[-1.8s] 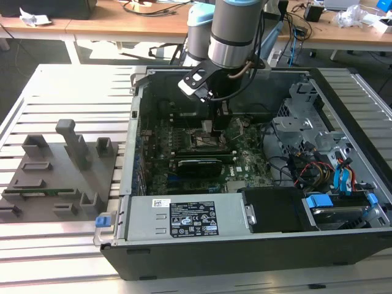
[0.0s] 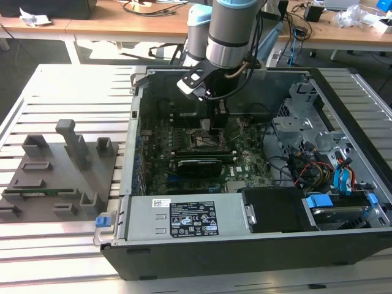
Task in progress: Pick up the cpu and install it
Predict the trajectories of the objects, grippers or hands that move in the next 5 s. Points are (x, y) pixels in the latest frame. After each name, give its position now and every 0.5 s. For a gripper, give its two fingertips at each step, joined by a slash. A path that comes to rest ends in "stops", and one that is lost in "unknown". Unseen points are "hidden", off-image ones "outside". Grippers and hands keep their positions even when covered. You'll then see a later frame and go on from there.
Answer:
square silver CPU: (209, 125) (208, 125) (207, 128) (208, 131) (207, 133) (207, 134) stops
gripper: (212, 134)/(210, 121) (212, 134)/(209, 122) (211, 137)/(208, 124) (210, 140)/(208, 128) (209, 141)/(207, 129) (209, 143)/(206, 130) (208, 142)/(206, 130) (208, 143)/(206, 131) stops

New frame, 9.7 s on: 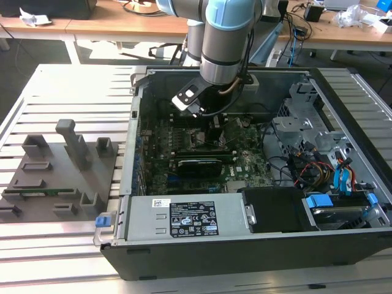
gripper: (208, 145)/(205, 133) (207, 145)/(205, 133) (207, 145)/(205, 133) (208, 146)/(205, 132) (208, 144)/(205, 130) (208, 140)/(205, 127) (207, 136)/(206, 131) (207, 132)/(207, 132) (208, 125)/(208, 125) (209, 118)/(209, 118) (209, 115)/(209, 114)

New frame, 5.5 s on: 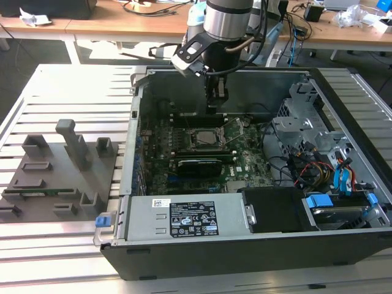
gripper: (210, 113)/(210, 113) (210, 113)/(210, 113) (210, 113)/(210, 113) (210, 113)/(210, 113) (215, 113)/(215, 113) (224, 113)/(224, 113) (229, 113)/(229, 113) (236, 113)/(236, 113) (241, 114)/(241, 113) (249, 115)/(249, 114) (252, 118)/(252, 118)

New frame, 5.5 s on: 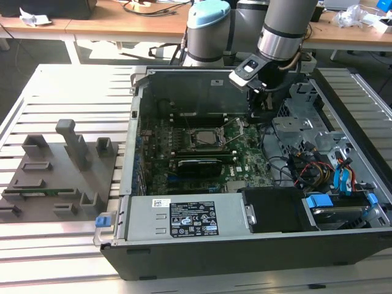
metal CPU socket retention frame: (232, 131) (230, 130) (228, 130) (226, 129) (225, 129) (223, 128) (222, 128) (219, 130) (215, 132) (211, 135) (207, 137)
gripper: (250, 123)/(250, 123) (247, 126)/(247, 125) (243, 126)/(243, 126) (238, 126)/(238, 126) (232, 126)/(232, 126) (229, 126)/(229, 126) (227, 126)/(227, 126) (227, 127)/(227, 126) (225, 127)/(225, 127) (223, 128)/(222, 128) (214, 131)/(214, 131)

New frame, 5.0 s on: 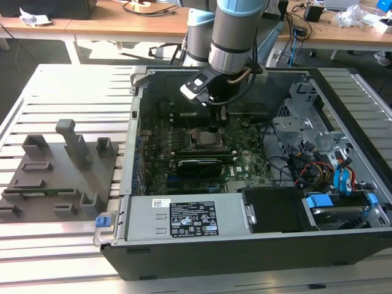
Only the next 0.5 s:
gripper: (214, 131)/(214, 131) (202, 134)/(202, 134)

